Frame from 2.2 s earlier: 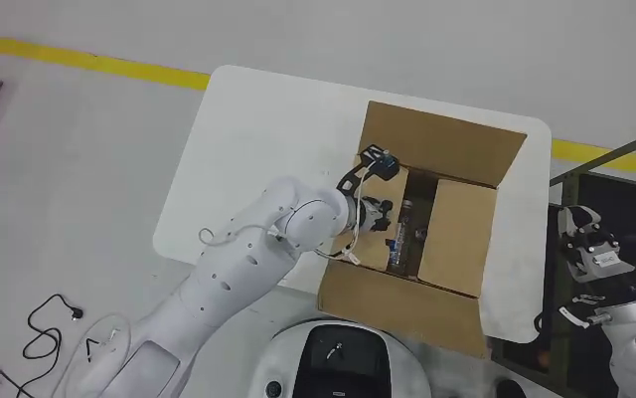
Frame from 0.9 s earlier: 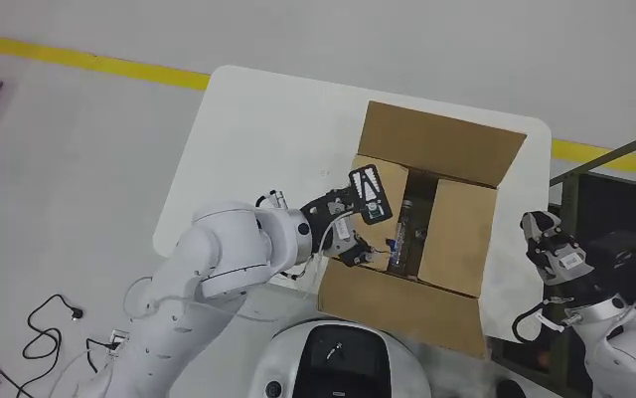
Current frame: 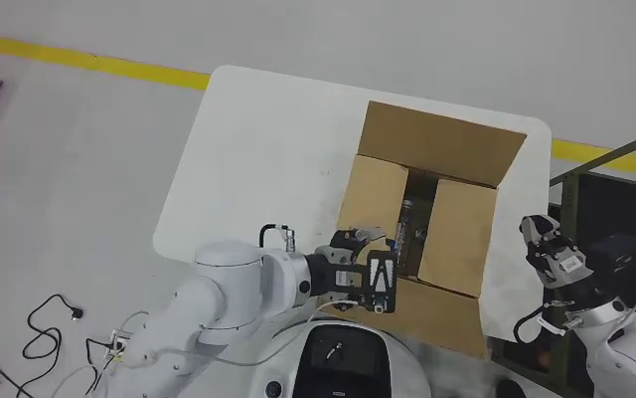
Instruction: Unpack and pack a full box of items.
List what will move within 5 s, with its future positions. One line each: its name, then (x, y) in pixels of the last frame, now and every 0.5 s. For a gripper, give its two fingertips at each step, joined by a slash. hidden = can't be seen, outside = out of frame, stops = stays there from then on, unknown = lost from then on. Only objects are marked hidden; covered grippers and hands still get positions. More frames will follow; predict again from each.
robot's left gripper: (377, 223)/(373, 307) (343, 229)/(339, 309) (322, 240)/(315, 316) (329, 258)/(316, 331) (373, 211)/(360, 286) (391, 165)/(393, 247) (403, 161)/(412, 238) (401, 169)/(407, 242) (392, 172)/(399, 246) (356, 186)/(361, 259) (301, 192)/(325, 257)
robot's right gripper: (522, 217)/(522, 216) (524, 218)/(524, 218) (523, 218)/(524, 218) (530, 216)/(530, 216) (530, 212)/(531, 212) (549, 211)/(549, 211) (534, 221)/(534, 221) (535, 222)/(535, 221) (485, 243)/(486, 242) (469, 241)/(469, 241) (465, 239)/(465, 239)

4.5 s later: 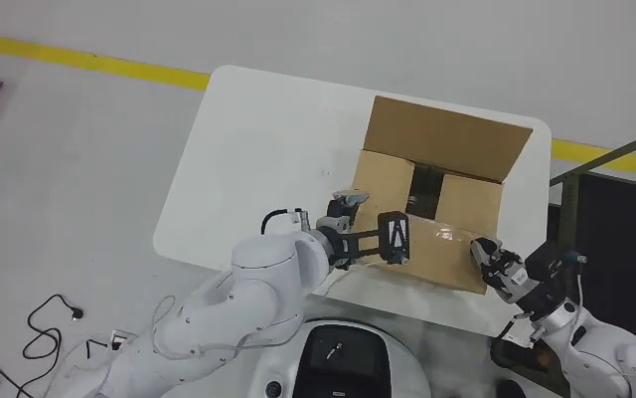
brown cardboard box: (425, 215) (425, 215) (425, 215) (425, 215) (430, 216) (427, 224) (422, 233) stops
robot's left gripper: (356, 186)/(361, 259) (301, 192)/(325, 257) (308, 220)/(318, 243) (323, 236)/(323, 236) (337, 242)/(337, 243) (341, 243)/(341, 244) (330, 255)/(331, 257) (305, 204)/(331, 271) (299, 188)/(330, 261) (307, 187)/(335, 261) (308, 184)/(337, 258)
robot's right gripper: (469, 241)/(469, 241) (465, 239)/(465, 239) (551, 210)/(551, 210) (531, 228)/(532, 228) (494, 241)/(494, 241) (485, 256)/(485, 255) (489, 273)/(489, 273) (533, 250)/(533, 249) (469, 265)/(470, 265) (504, 218)/(526, 208) (521, 170)/(551, 161)

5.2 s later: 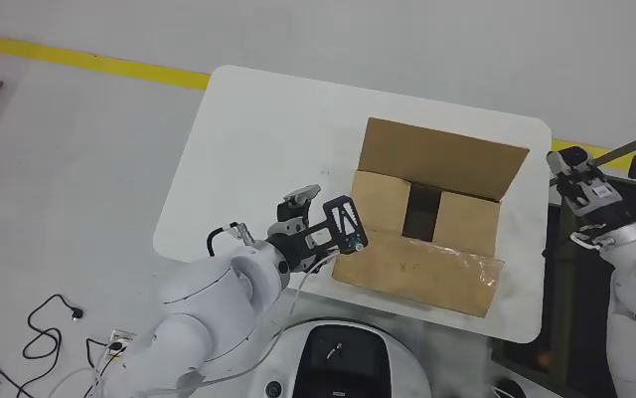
robot's left gripper: (307, 182)/(336, 256) (306, 182)/(335, 255) (307, 180)/(335, 253) (307, 181)/(335, 254) (308, 180)/(336, 253) (309, 179)/(336, 253) (304, 181)/(333, 253) (309, 179)/(340, 246) (300, 176)/(333, 242) (301, 173)/(331, 241) (303, 180)/(328, 245)
robot's right gripper: (545, 153)/(561, 151) (517, 145)/(517, 145) (507, 152)/(508, 152) (501, 178)/(501, 178) (471, 214)/(471, 214) (464, 216)/(464, 216) (448, 231)/(448, 231) (452, 225)/(453, 225) (424, 239)/(425, 238) (427, 233)/(427, 233) (427, 231)/(428, 231)

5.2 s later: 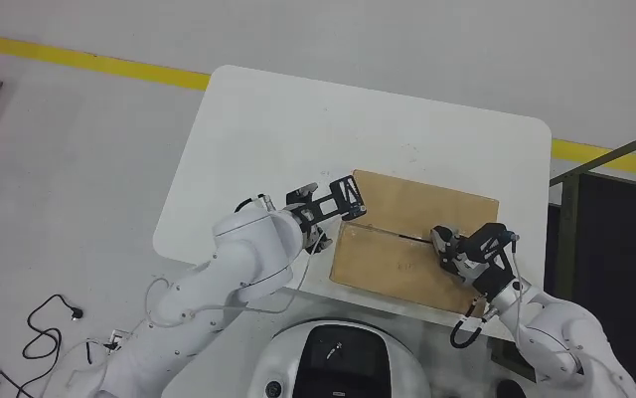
robot's left gripper: (305, 183)/(330, 247) (318, 189)/(342, 251) (303, 181)/(328, 244) (307, 190)/(330, 249) (303, 178)/(333, 233) (293, 171)/(326, 225) (297, 158)/(332, 216) (313, 160)/(343, 220) (321, 152)/(353, 213) (360, 147)/(388, 216) (394, 138)/(415, 215)

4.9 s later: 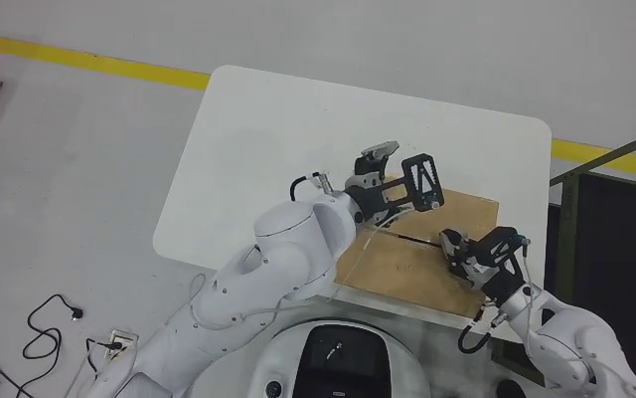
robot's left gripper: (385, 139)/(408, 214) (413, 133)/(430, 217) (337, 138)/(363, 208) (318, 152)/(346, 214) (301, 148)/(331, 212) (297, 169)/(328, 230) (305, 167)/(334, 226) (327, 151)/(357, 216) (373, 137)/(394, 211) (418, 133)/(430, 213) (422, 115)/(435, 198)
robot's right gripper: (437, 234)/(437, 234) (438, 237)/(438, 236) (437, 236)/(437, 236) (436, 236)/(437, 236) (435, 235)/(435, 235) (434, 234)/(435, 234) (434, 235)/(435, 235) (432, 237)/(432, 237) (439, 236)/(439, 236) (447, 237)/(447, 237) (454, 232)/(455, 232)

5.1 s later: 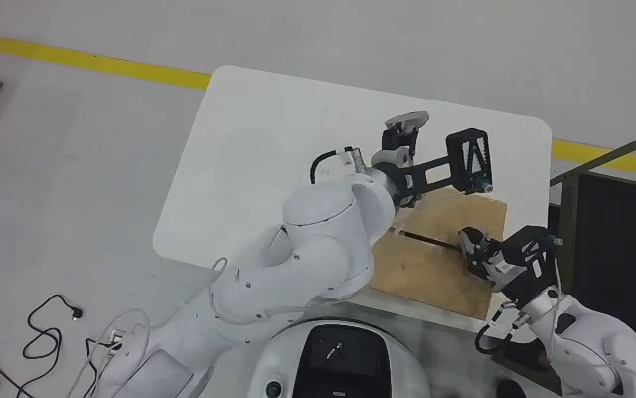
robot's left gripper: (412, 109)/(428, 192) (411, 86)/(430, 177) (408, 85)/(427, 176) (342, 140)/(371, 212) (358, 148)/(384, 219) (377, 166)/(392, 222) (378, 170)/(392, 232) (393, 160)/(407, 229) (420, 167)/(429, 235) (387, 139)/(408, 218) (341, 147)/(374, 223)
robot's right gripper: (454, 233)/(459, 230) (453, 237)/(462, 231) (477, 234)/(494, 225) (492, 222)/(493, 222) (454, 237)/(455, 237) (458, 234)/(458, 233) (461, 234)/(462, 234) (467, 232)/(468, 232) (474, 235)/(474, 234) (465, 234)/(490, 219) (469, 243)/(513, 211)

